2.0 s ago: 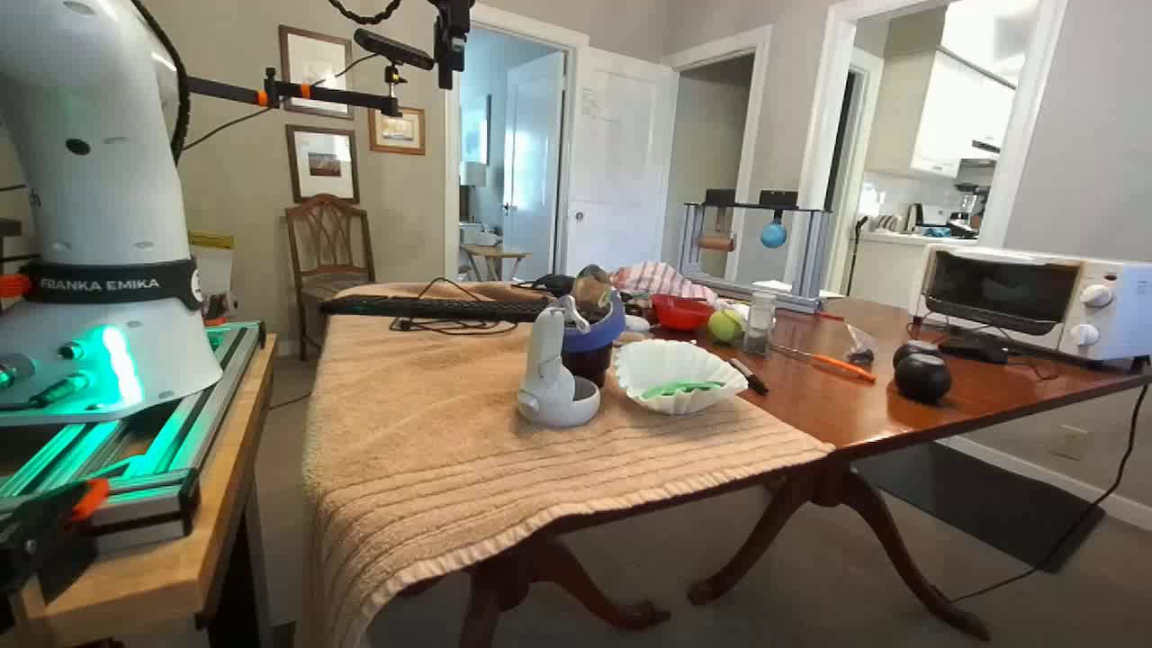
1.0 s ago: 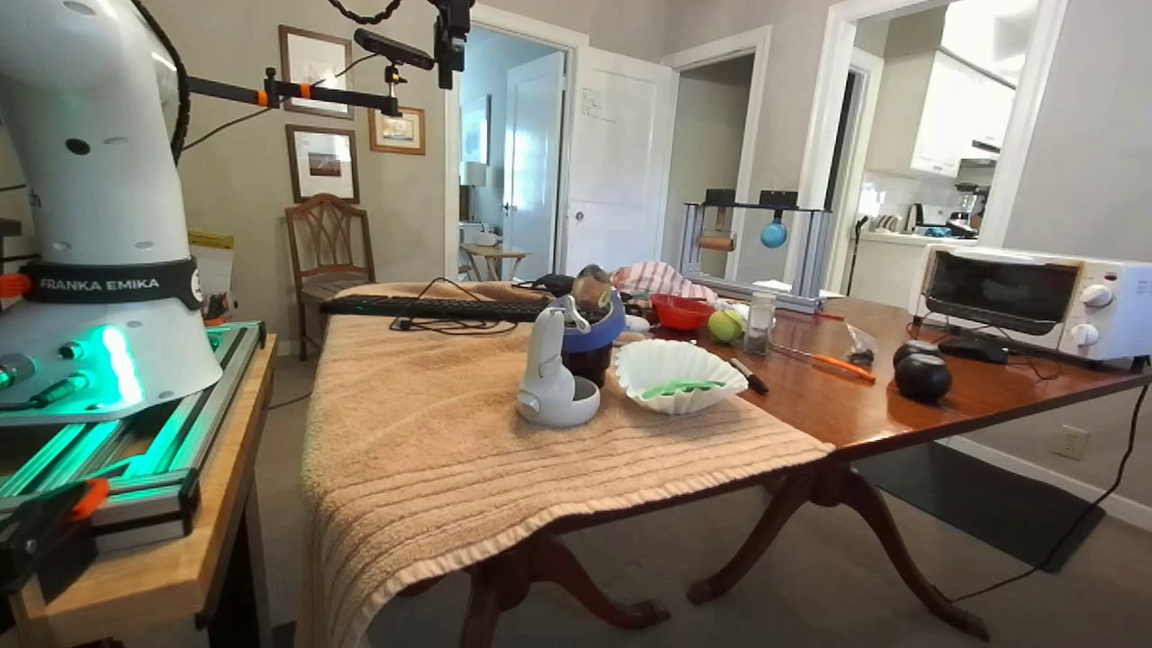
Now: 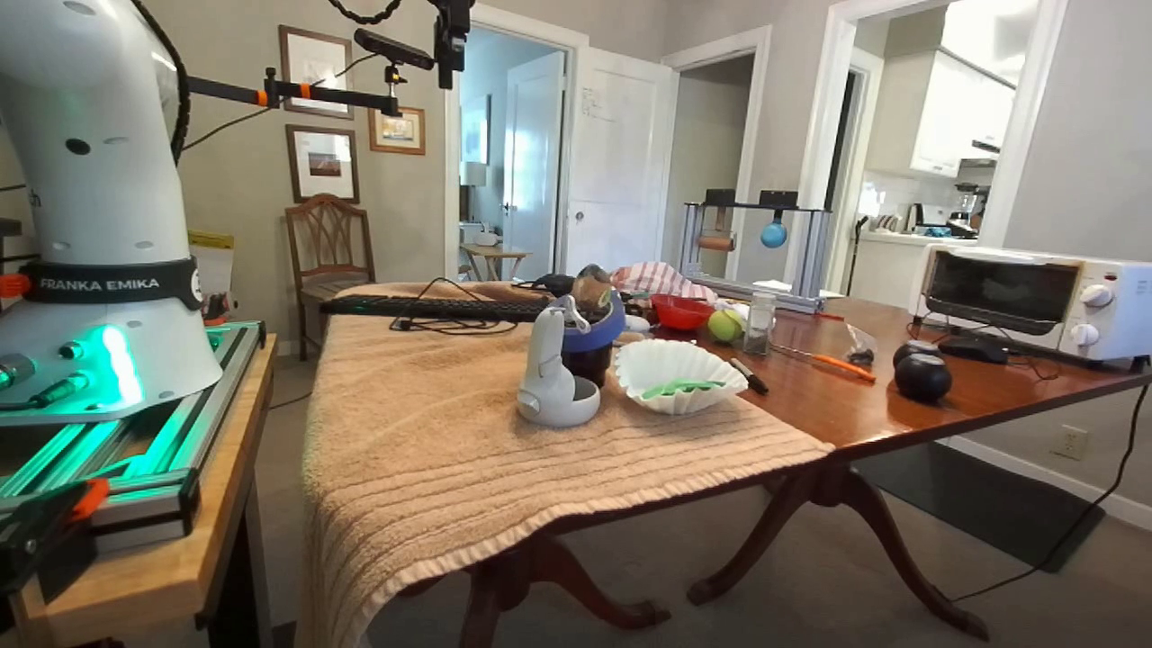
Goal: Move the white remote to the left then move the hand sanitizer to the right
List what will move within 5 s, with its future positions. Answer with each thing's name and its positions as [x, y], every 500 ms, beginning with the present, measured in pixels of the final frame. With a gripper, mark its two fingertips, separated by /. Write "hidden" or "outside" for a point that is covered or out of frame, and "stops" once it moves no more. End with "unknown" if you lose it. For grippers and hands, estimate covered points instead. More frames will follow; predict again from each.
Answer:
gripper: [458, 71]/[448, 88] [458, 71]/[448, 88] [458, 71]/[448, 88] [458, 71]/[448, 88] [458, 71]/[448, 88] [470, 69]/[459, 92] [498, 90]/[481, 115] [503, 110]/[485, 126] [507, 118]/[493, 135] [470, 168]/[467, 180] [468, 185]/[466, 196]

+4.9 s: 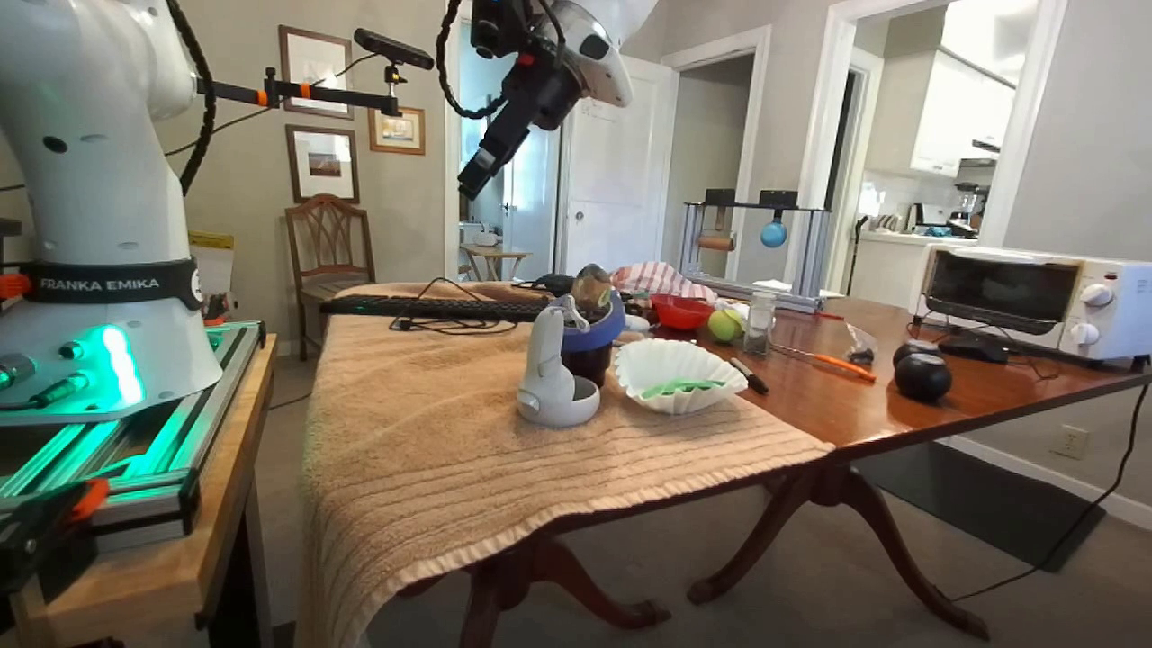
white VR remote controller: [556, 373] [556, 373] [556, 373] [556, 373] [556, 373] [556, 373] [556, 373] [557, 373] [555, 372] [519, 364] [494, 309]
gripper: [467, 187]/[465, 197] [468, 208]/[462, 218] [501, 232]/[464, 249] [574, 239]/[509, 254] [552, 277]/[485, 280] [555, 314]/[488, 302] [569, 329]/[503, 313] [561, 341]/[514, 328] [553, 341]/[530, 335] [519, 333]/[498, 326] [464, 281]/[450, 274]

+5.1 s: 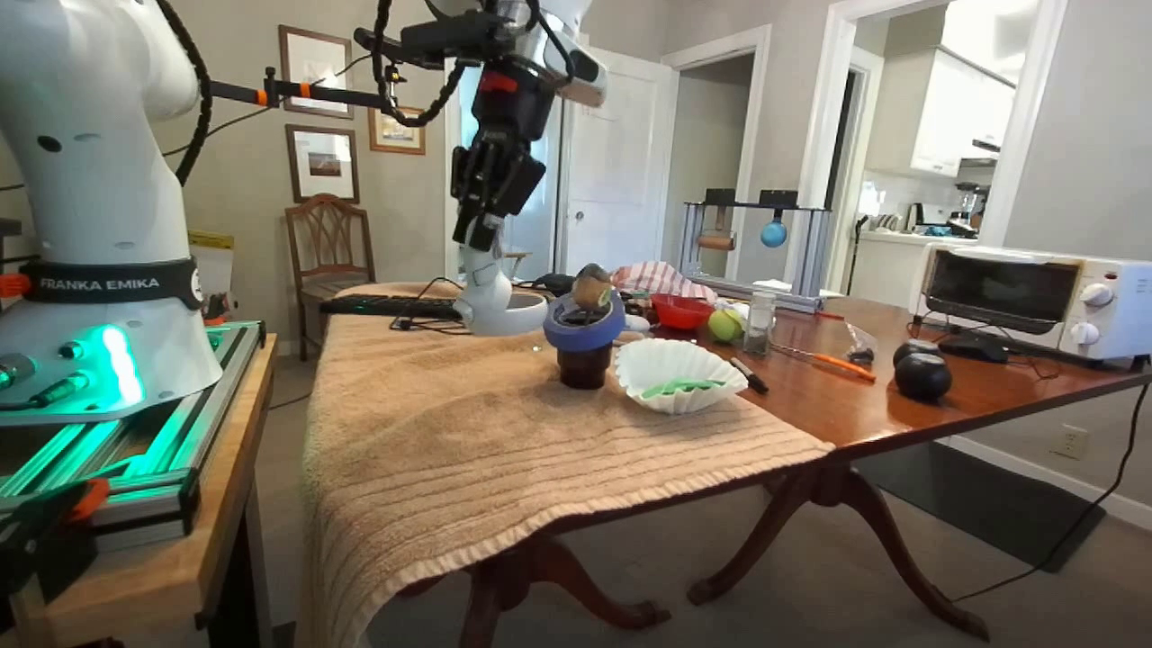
white VR remote controller: [497, 290] [566, 194] [588, 181] [615, 169] [639, 172] [655, 175] [650, 183] [655, 220] [662, 260] [656, 281] [650, 299]
gripper: [478, 251]/[463, 246] [545, 162]/[528, 162] [546, 163]/[529, 163] [598, 142]/[577, 144] [641, 150]/[619, 152] [658, 148]/[636, 150] [651, 157]/[631, 158] [674, 198]/[654, 198] [678, 243]/[659, 240] [674, 262]/[655, 257] [671, 280]/[653, 275]

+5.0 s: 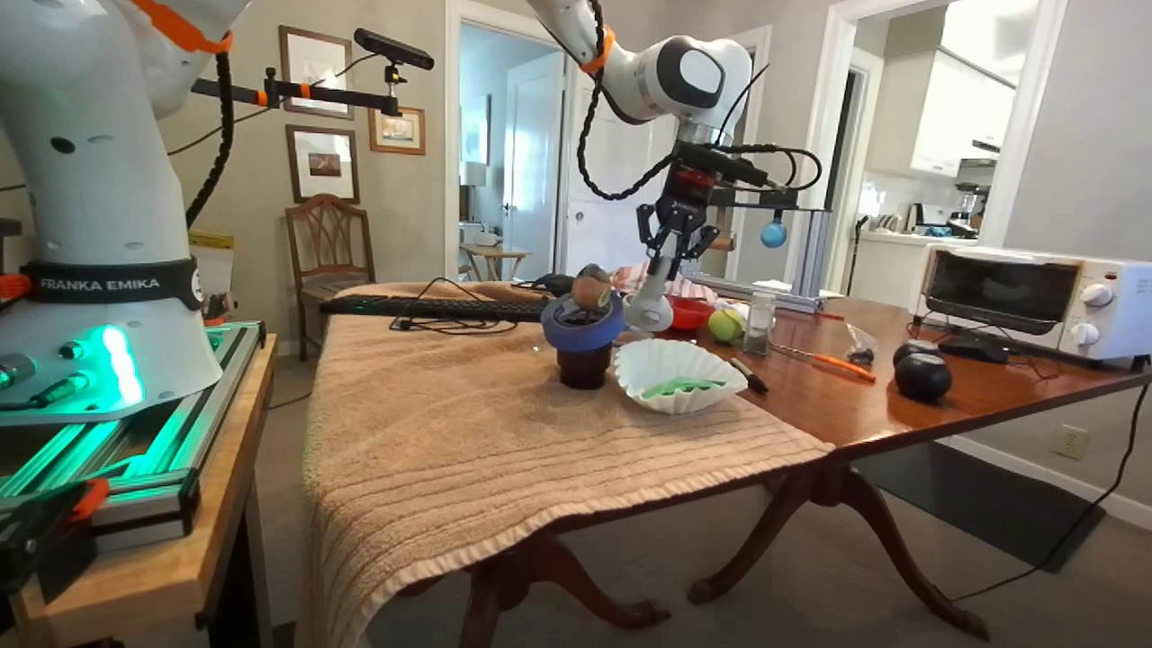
gripper: [671, 280]/[653, 275] [677, 281]/[660, 276] [681, 287]/[665, 281] [680, 291]/[664, 286] [677, 295]/[661, 289] [686, 295]/[654, 283] [724, 238]/[673, 229] [746, 203]/[691, 196] [758, 202]/[704, 198] [767, 230]/[716, 225] [773, 237]/[720, 233]

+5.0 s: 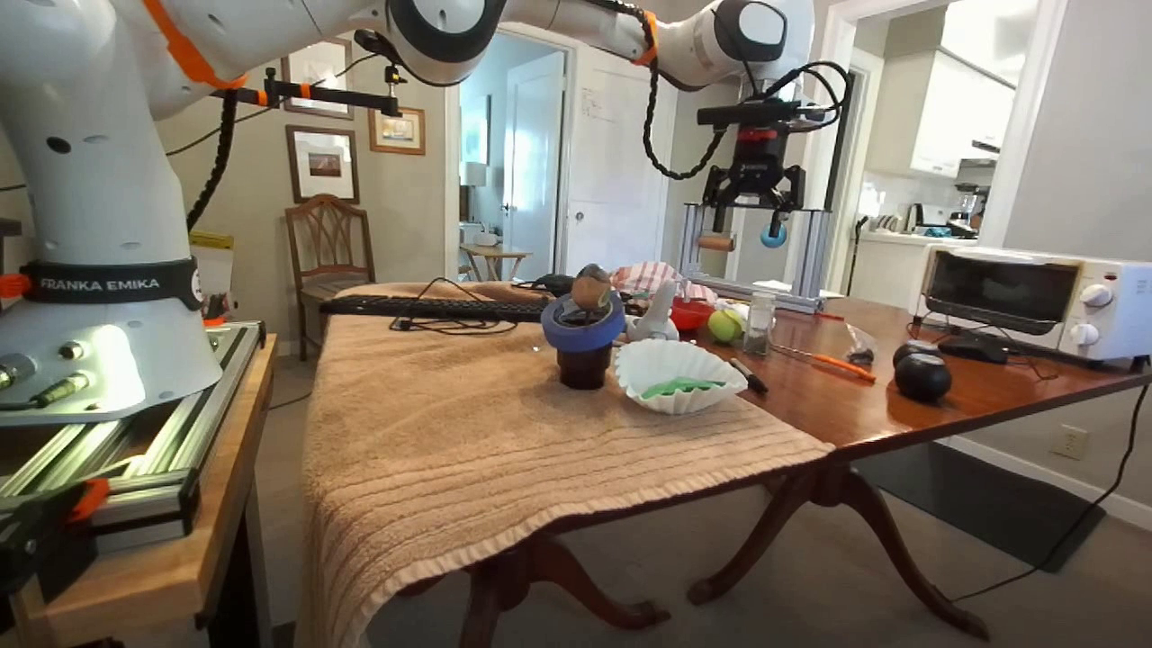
clear hand sanitizer bottle: [758, 324] [758, 324] [758, 324] [758, 324] [758, 324] [758, 324] [758, 324] [752, 323] [751, 310] [752, 294] [739, 275]
gripper: [773, 237]/[720, 233] [789, 256]/[734, 259] [788, 290]/[734, 290] [777, 290]/[725, 287] [770, 300]/[719, 294] [777, 305]/[727, 301] [778, 321]/[728, 315] [766, 320]/[739, 317] [764, 320]/[739, 316] [767, 300]/[742, 297] [760, 274]/[735, 271]

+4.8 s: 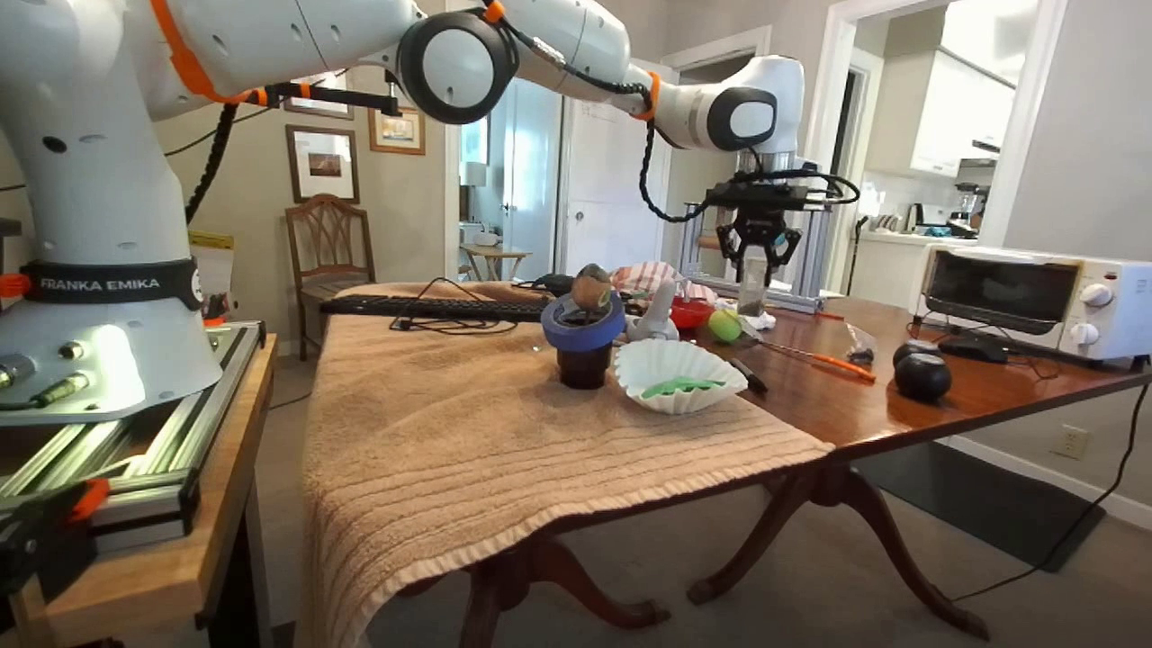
clear hand sanitizer bottle: [752, 284] [719, 262] [686, 239] [652, 220] [620, 213] [604, 210] [603, 221] [590, 260] [571, 287] [561, 294] [551, 299]
gripper: [767, 286]/[742, 283] [743, 254]/[719, 251] [703, 234]/[685, 230] [656, 216]/[642, 213] [614, 205]/[601, 204] [609, 203]/[597, 202] [610, 205]/[597, 205] [594, 256]/[583, 254] [576, 282]/[568, 279] [570, 286]/[563, 283] [550, 292]/[547, 289]

